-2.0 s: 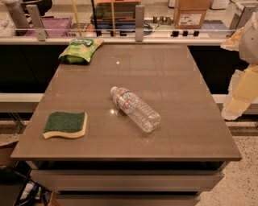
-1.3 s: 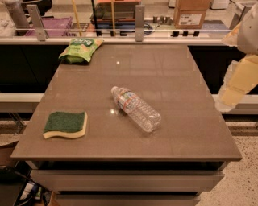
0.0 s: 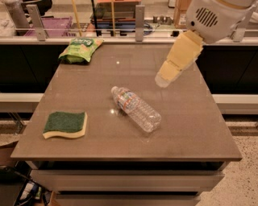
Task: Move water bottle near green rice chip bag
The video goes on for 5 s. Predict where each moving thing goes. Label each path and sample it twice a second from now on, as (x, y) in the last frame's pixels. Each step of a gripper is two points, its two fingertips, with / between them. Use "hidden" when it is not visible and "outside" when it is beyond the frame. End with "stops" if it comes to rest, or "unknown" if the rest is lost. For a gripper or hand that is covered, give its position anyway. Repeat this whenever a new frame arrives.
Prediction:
robot gripper with yellow fingers: (161, 84)/(204, 41) (143, 85)/(192, 49) (129, 88)/(181, 57) (118, 94)/(171, 67) (111, 103)/(164, 78) (108, 112)/(158, 87) (109, 119)/(154, 92) (115, 118)/(148, 96) (118, 117)/(145, 99) (120, 115)/(142, 101) (122, 113)/(141, 100)

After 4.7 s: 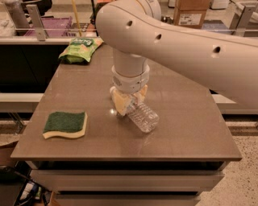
clear plastic water bottle: (135, 109) (135, 107) (137, 96) (139, 80) (140, 61) (139, 41) (138, 33) (136, 29) (131, 22) (119, 15) (108, 8)
robot gripper with yellow fingers: (121, 115)/(141, 101) (122, 112)/(141, 99) (124, 100)/(143, 88) (127, 85)/(146, 74) (126, 66)/(145, 55) (126, 46)/(145, 35) (125, 38)/(144, 28) (122, 34)/(141, 24) (117, 27)/(136, 18) (107, 21)/(125, 12) (96, 14)/(113, 5)

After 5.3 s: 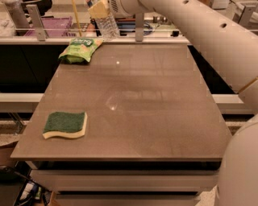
clear plastic water bottle: (102, 10) (97, 15) (91, 18) (84, 21) (84, 25) (95, 26) (103, 27) (103, 30) (99, 32) (95, 34) (93, 37)
robot gripper with yellow fingers: (91, 15)/(108, 7) (87, 19)/(103, 11) (81, 23)/(96, 15) (74, 26)/(89, 19) (74, 29)/(89, 22) (85, 30)/(100, 24) (95, 30)/(110, 25) (94, 33)/(109, 27) (90, 34)/(105, 29) (86, 37)/(101, 31) (84, 40)/(99, 34)

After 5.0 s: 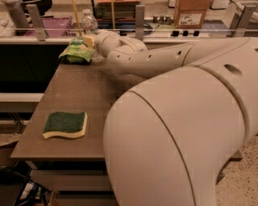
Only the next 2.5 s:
robot gripper with yellow fingers: (84, 40)/(99, 34) (86, 39)/(101, 34) (87, 39)/(102, 34) (87, 39)/(102, 34) (86, 39)/(104, 32) (78, 41)/(113, 31)

